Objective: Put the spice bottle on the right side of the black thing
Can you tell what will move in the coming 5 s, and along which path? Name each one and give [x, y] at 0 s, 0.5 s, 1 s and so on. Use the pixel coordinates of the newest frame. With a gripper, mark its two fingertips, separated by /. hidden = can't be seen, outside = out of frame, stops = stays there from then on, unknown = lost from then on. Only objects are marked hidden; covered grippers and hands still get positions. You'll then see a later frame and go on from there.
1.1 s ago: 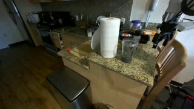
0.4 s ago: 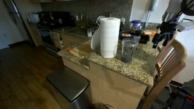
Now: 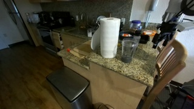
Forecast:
gripper: [163, 46]/[154, 48] [162, 45]/[153, 47] [153, 27]/[141, 25] [148, 25]/[137, 22] [144, 27]/[133, 23] [144, 32]/[134, 29] [140, 31]/[131, 28] [143, 33]/[133, 30] [143, 34]/[132, 31] [141, 36]/[131, 33] [140, 38]/[133, 36]

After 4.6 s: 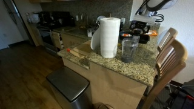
clear spice bottle with black cap: [136, 40] [136, 40] [136, 36] [140, 26] [153, 14] [168, 11] [166, 15] [150, 20] [149, 27] [148, 33] [151, 35]
gripper: [141, 37]/[131, 34] [140, 38]/[133, 36] [140, 35]/[134, 33] [143, 22]/[138, 19] [159, 10]/[155, 7] [176, 4]/[173, 1] [174, 15]/[173, 12] [152, 20]/[151, 16] [145, 26]/[144, 23] [149, 25]/[148, 22] [148, 22]/[145, 16]

